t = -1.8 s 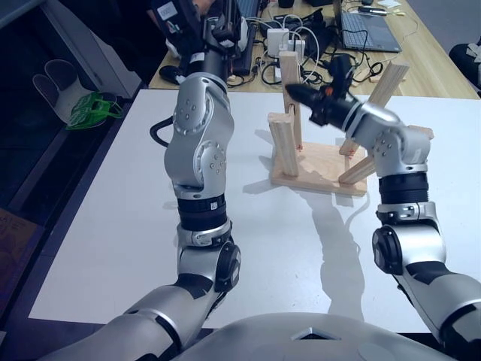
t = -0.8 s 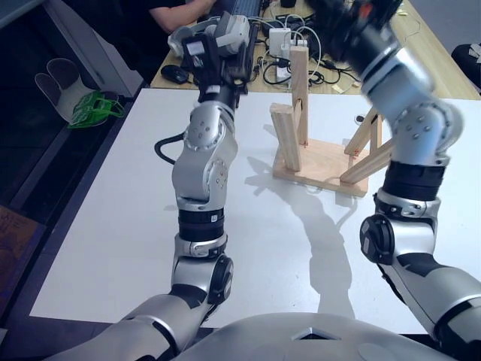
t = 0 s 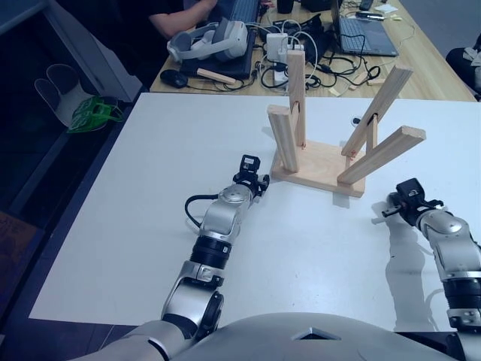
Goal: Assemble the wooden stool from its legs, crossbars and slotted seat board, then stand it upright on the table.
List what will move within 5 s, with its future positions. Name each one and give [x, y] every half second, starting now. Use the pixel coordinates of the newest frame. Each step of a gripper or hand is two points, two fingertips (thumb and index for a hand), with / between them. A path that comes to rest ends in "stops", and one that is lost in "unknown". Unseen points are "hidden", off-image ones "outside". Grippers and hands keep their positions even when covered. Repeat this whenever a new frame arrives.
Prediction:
wooden stool: [331, 138] [331, 138] [331, 138] [342, 137] [346, 136] [344, 140] [342, 146] [340, 153] [339, 149] [337, 141] [335, 134]
left gripper: [251, 174]/[267, 176] [252, 173]/[265, 175] [266, 172]/[270, 174] [276, 175]/[279, 176] [278, 175]/[282, 176] [276, 177]/[279, 179] [273, 183]/[275, 186] [270, 189]/[271, 192] [267, 185]/[268, 188] [265, 176]/[266, 180] [264, 168]/[265, 171]
right gripper: [389, 196]/[391, 193] [367, 202]/[368, 199] [368, 199]/[370, 196] [372, 200]/[373, 197] [377, 188]/[378, 185] [377, 186]/[379, 183] [375, 196]/[376, 193] [373, 206]/[374, 203] [375, 206]/[376, 202] [377, 199]/[378, 195] [378, 191]/[380, 187]

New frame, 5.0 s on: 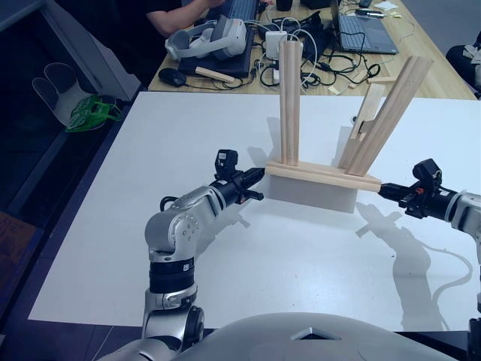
wooden stool: [335, 134] [332, 131] [330, 133] [327, 139] [329, 139] [332, 140] [332, 140] [331, 141] [329, 141] [328, 136] [328, 129]
left gripper: [264, 168]/[265, 171] [265, 163]/[266, 166] [265, 160]/[266, 163] [266, 157]/[267, 160] [265, 160]/[266, 163] [256, 174]/[258, 177] [266, 180]/[268, 183] [270, 180]/[272, 182] [267, 181]/[269, 184] [265, 178]/[266, 181] [262, 170]/[263, 173]
right gripper: [378, 191]/[380, 187] [378, 183]/[381, 180] [378, 180]/[380, 177] [380, 175]/[382, 172] [382, 177]/[383, 174] [383, 184]/[383, 181] [375, 187]/[376, 184] [367, 192]/[369, 188] [369, 193]/[371, 189] [372, 188]/[373, 184] [374, 182]/[375, 178]

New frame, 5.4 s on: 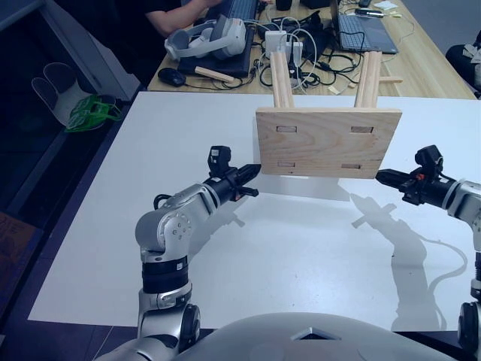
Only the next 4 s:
wooden stool: [328, 124] [330, 120] [328, 112] [327, 95] [327, 85] stops
left gripper: [260, 164]/[262, 167] [261, 157]/[262, 160] [260, 149]/[262, 152] [290, 140]/[292, 143] [287, 131]/[289, 133] [259, 120]/[262, 121] [252, 121]/[255, 122] [245, 117]/[248, 118] [239, 113]/[242, 113]
right gripper: [375, 177]/[377, 173] [377, 174]/[379, 171] [380, 165]/[381, 161] [355, 147]/[357, 144] [337, 133]/[338, 130] [341, 123]/[343, 121] [345, 114]/[348, 113] [349, 113]/[352, 111] [353, 113]/[356, 111]
human hand: [214, 2]/[224, 0] [214, 2]/[224, 0] [207, 3]/[213, 0] [207, 3]/[213, 0] [207, 3]/[214, 0] [207, 3]/[214, 0] [208, 3]/[215, 0] [203, 3]/[210, 1] [197, 4]/[204, 2]

